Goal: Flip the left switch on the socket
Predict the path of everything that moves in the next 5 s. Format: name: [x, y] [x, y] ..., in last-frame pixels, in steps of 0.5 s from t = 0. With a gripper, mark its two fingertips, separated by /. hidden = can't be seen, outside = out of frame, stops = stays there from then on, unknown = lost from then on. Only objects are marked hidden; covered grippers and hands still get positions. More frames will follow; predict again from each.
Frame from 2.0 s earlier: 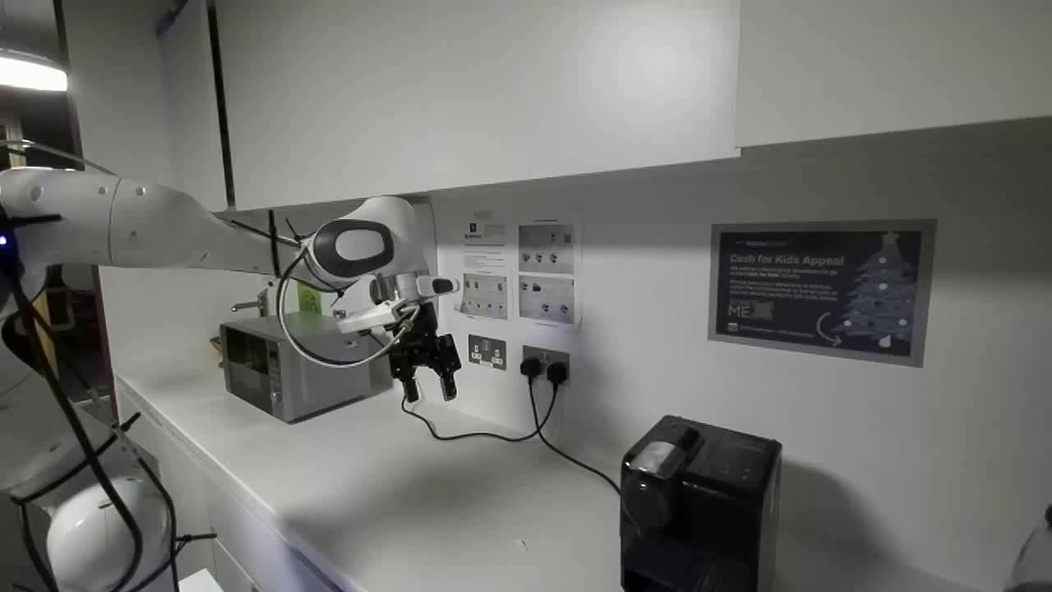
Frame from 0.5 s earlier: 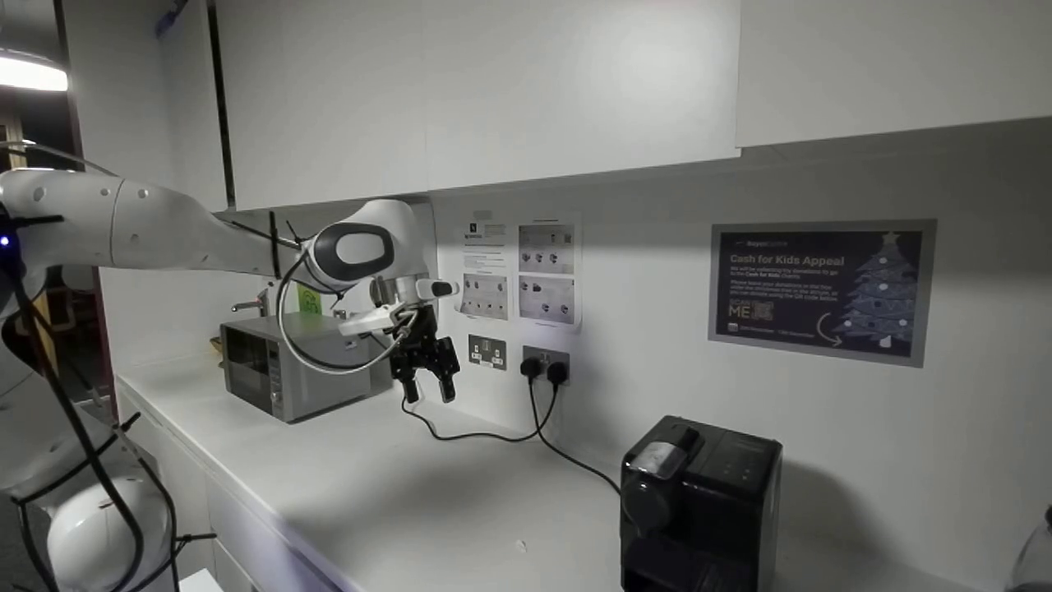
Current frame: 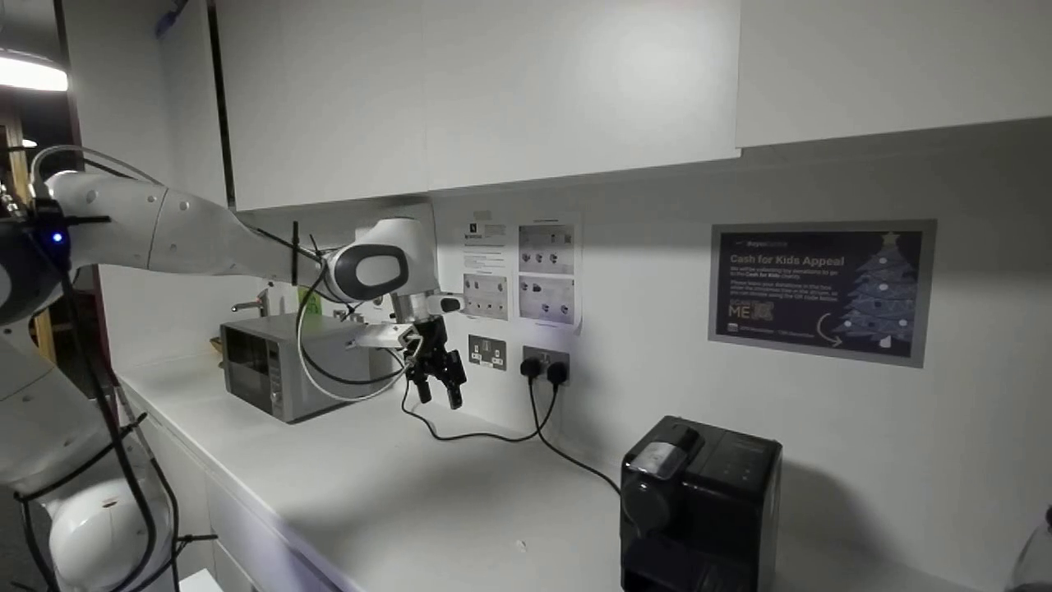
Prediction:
gripper: [458, 408]/[429, 403] [479, 409]/[453, 401] [498, 397]/[470, 392] [504, 386]/[490, 385] [504, 387]/[494, 386] [504, 387]/[494, 386] [504, 387]/[494, 386] [496, 386]/[496, 386] [505, 382]/[505, 382] [517, 370]/[517, 370] [529, 364]/[529, 364]

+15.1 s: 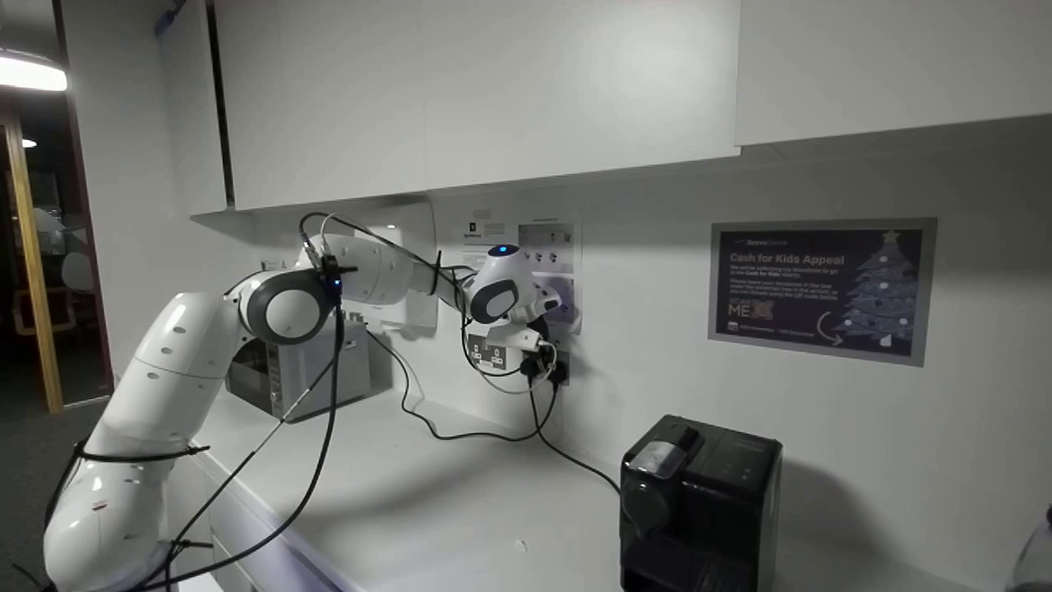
gripper: [545, 369]/[545, 369] [539, 376]/[538, 376] [520, 396]/[520, 396] [501, 401]/[501, 401] [485, 409]/[484, 408] [464, 398]/[463, 398] [440, 384]/[439, 383] [424, 392]/[424, 392] [398, 396]/[398, 396] stops

